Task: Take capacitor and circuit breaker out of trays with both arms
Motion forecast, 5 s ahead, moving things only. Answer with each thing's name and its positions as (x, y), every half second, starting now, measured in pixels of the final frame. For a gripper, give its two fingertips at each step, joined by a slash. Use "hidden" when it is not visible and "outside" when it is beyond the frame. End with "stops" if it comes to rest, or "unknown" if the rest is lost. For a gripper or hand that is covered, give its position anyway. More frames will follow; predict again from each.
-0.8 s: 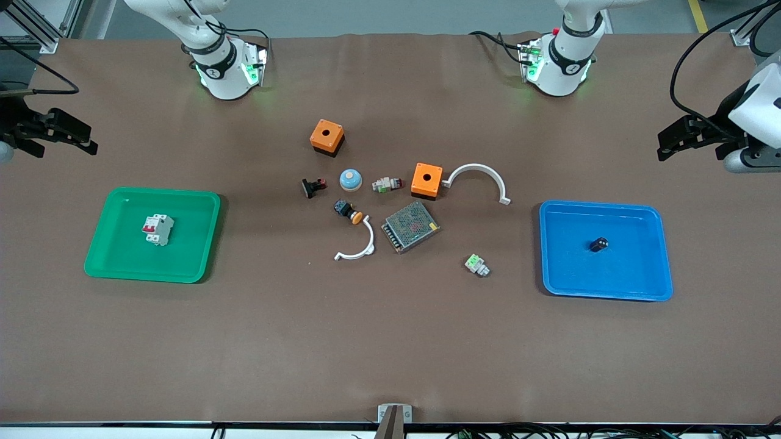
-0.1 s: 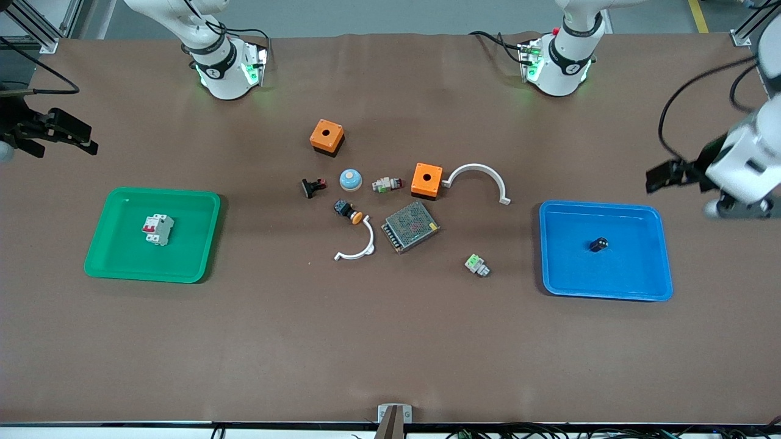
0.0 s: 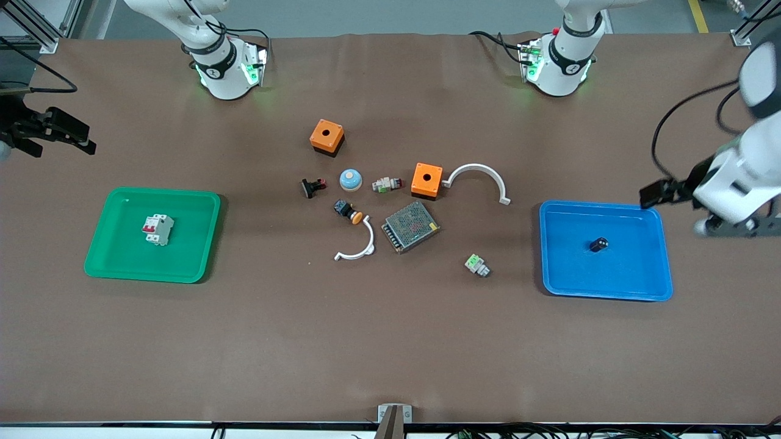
white and red circuit breaker: (157, 229) (157, 229) (157, 229) (157, 229) (157, 229) (160, 231) (169, 233) (240, 233) (307, 234) (314, 239) (317, 239)
small black capacitor: (598, 244) (598, 244) (598, 244) (598, 244) (598, 246) (567, 235) (524, 218) (497, 215) (472, 213) stops
robot's left gripper: (645, 204)/(692, 203) (614, 246)/(650, 244) (595, 249)/(627, 248) (589, 247)/(607, 246) (593, 251)/(604, 251) (569, 239)/(581, 237) (514, 218)/(526, 215) (471, 209)/(481, 205) (470, 212)/(480, 208) (466, 220)/(481, 212) (487, 235)/(521, 223)
robot's right gripper: (43, 153)/(92, 150) (86, 208)/(129, 207) (101, 234)/(137, 237) (137, 229)/(168, 232) (137, 228)/(166, 230) (153, 229)/(165, 230) (161, 234)/(174, 235) (242, 232)/(256, 233) (303, 230)/(316, 232) (312, 237)/(324, 239) (301, 241)/(327, 248)

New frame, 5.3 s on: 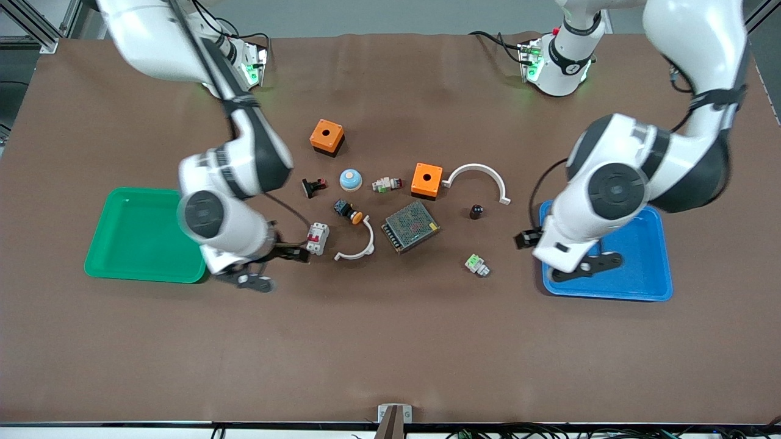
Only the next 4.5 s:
robot's left gripper: (526, 243)/(565, 232) (619, 223)/(670, 220) (675, 167)/(730, 165) (676, 151)/(729, 148) (675, 152)/(728, 148) (669, 149)/(719, 147) stops
robot's right gripper: (267, 249)/(301, 258) (158, 246)/(197, 248) (105, 231)/(146, 231) (71, 230)/(113, 232) (76, 225)/(117, 227) (86, 213)/(129, 212) (82, 192)/(126, 190) (70, 164)/(115, 162) (56, 153)/(103, 151) (61, 149)/(107, 146)

